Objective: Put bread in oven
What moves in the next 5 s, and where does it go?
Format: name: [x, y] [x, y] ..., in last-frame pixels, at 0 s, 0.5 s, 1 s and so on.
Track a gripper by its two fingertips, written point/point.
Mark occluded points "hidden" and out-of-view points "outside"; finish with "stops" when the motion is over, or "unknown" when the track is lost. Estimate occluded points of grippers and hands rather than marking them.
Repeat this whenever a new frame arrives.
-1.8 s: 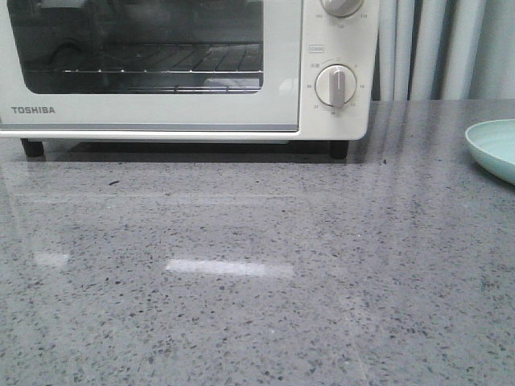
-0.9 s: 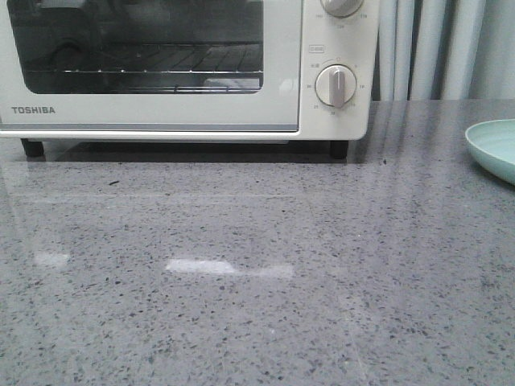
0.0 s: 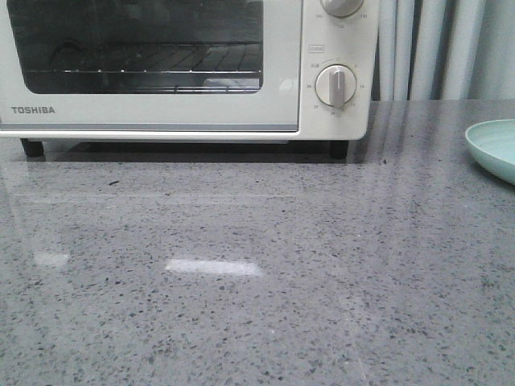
oven door with glass window: [148, 63] [148, 63] [148, 63] [148, 63] [148, 63] [148, 63] [146, 94] [146, 151] [146, 175] stops

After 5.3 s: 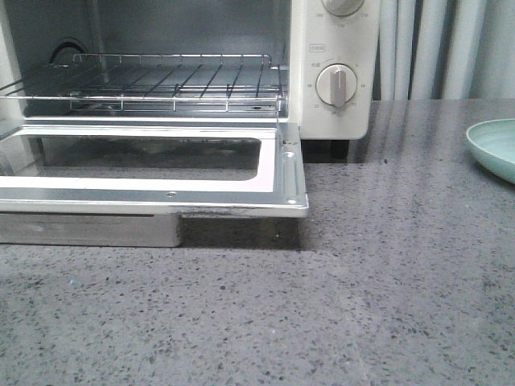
golden croissant: hidden hidden [374, 65] [247, 86] [198, 53] [193, 53] [179, 54] [194, 59] stops
black robot gripper: outside outside [418, 46]/[387, 37] [268, 72]/[240, 62] [214, 45]/[177, 38] [211, 47]/[157, 39] [196, 50]/[147, 49] [196, 57]/[151, 45] outside outside outside

